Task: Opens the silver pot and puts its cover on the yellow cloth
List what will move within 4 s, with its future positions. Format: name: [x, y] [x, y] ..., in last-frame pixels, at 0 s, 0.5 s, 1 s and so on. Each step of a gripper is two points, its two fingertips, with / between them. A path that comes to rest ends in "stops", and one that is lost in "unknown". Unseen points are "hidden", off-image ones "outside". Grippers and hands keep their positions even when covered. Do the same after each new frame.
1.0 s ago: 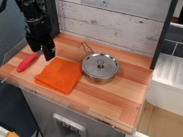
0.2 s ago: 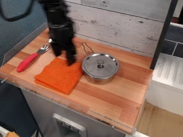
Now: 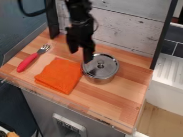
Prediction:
silver pot lid: [100, 65] [100, 65] [100, 65] [100, 65] [94, 63] [77, 61] [60, 74] [58, 75] [59, 74]
orange cloth: [60, 76] [60, 76] [60, 76] [60, 76] [60, 76] [60, 76] [60, 74] [62, 72] [63, 70]
black robot gripper: [73, 53]/[87, 63] [85, 54]/[99, 63] [96, 65]/[108, 70] [99, 63]/[105, 66] [93, 60]/[98, 63] [76, 58]/[80, 60] [58, 70]/[63, 73] [56, 73]/[62, 75] [55, 69]/[64, 74]

